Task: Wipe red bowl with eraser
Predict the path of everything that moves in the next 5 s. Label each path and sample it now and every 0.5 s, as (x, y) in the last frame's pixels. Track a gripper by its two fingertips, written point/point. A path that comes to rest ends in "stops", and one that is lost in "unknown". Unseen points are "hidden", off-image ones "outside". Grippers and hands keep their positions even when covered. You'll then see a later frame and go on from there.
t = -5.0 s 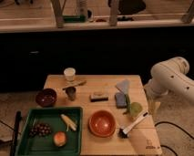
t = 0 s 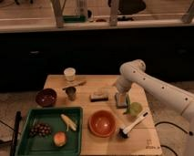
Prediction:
wooden eraser with black felt: (99, 97) (99, 97) (99, 97) (99, 97) (99, 97) (99, 97) (99, 97) (99, 97) (100, 95) (101, 94) (102, 93)
robot's right gripper: (119, 106)/(113, 88) (118, 106)/(111, 90) (116, 107)/(110, 90) (115, 106)/(109, 91) (114, 106)/(108, 91) (111, 106)/(104, 90) (107, 105)/(101, 89) (103, 105)/(98, 90) (101, 102)/(98, 96) (101, 97)/(100, 96) (102, 93)/(101, 92)

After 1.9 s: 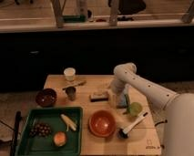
wooden eraser with black felt: (99, 97) (99, 97) (99, 97) (99, 97) (100, 96) (101, 94) (101, 93) (102, 95) (103, 98) (104, 101) (105, 104)
robot's right gripper: (114, 106)/(108, 91) (112, 106)/(106, 91) (108, 105)/(102, 90) (104, 105)/(98, 90) (101, 102)/(98, 95) (101, 97)/(100, 96) (101, 93)/(101, 92) (103, 93)/(102, 92) (105, 93)/(105, 92) (107, 94)/(107, 93) (108, 97)/(108, 96)

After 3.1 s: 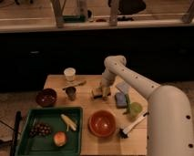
wooden eraser with black felt: (102, 93) (103, 96) (103, 99) (104, 102) (105, 105) (106, 108) (107, 111) (108, 115) (109, 118) (110, 120) (110, 118)
robot's right gripper: (102, 93)/(101, 92) (103, 92)/(102, 91) (105, 93)/(105, 92) (107, 95)/(107, 94) (108, 97)/(108, 96) (110, 101)/(109, 100) (110, 106)/(110, 105) (111, 112)/(110, 111) (110, 118)/(110, 117) (110, 120)/(110, 119) (110, 117)/(109, 116)

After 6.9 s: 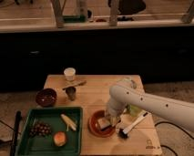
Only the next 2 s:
wooden eraser with black felt: (109, 122) (108, 115) (99, 120) (102, 124) (108, 122)
robot's right gripper: (109, 121)/(108, 120) (108, 114)/(107, 113) (97, 117)/(96, 116) (101, 125)/(100, 124) (111, 123)/(110, 122)

